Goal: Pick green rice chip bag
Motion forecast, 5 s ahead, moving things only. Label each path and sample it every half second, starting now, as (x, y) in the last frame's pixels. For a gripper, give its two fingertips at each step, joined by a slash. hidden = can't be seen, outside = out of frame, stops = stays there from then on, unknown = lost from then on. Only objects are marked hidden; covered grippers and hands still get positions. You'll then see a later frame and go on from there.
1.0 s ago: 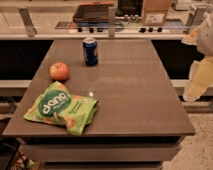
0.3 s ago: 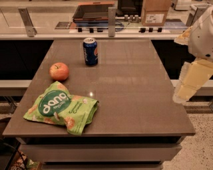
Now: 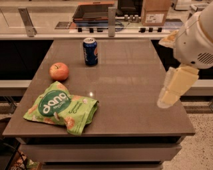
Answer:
green rice chip bag: (61, 108) (61, 108) (61, 108) (61, 108) (61, 108) (61, 108) (60, 106) (59, 105) (59, 103) (59, 103) (61, 100)
robot gripper: (159, 42)/(162, 106) (126, 54)/(130, 116) (101, 66)/(104, 125) (88, 76)/(90, 131) (80, 82)/(83, 135) (72, 90)/(77, 136) (69, 94)/(73, 131) (68, 97)/(70, 126) (67, 98)/(69, 123) (68, 97)/(70, 120) (71, 94)/(73, 113)

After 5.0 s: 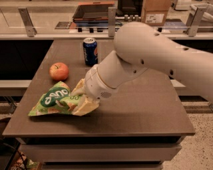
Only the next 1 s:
green rice chip bag: (61, 100) (68, 88) (75, 76)
robot gripper: (71, 94)/(73, 113) (80, 83)/(82, 102) (89, 71)/(92, 91)

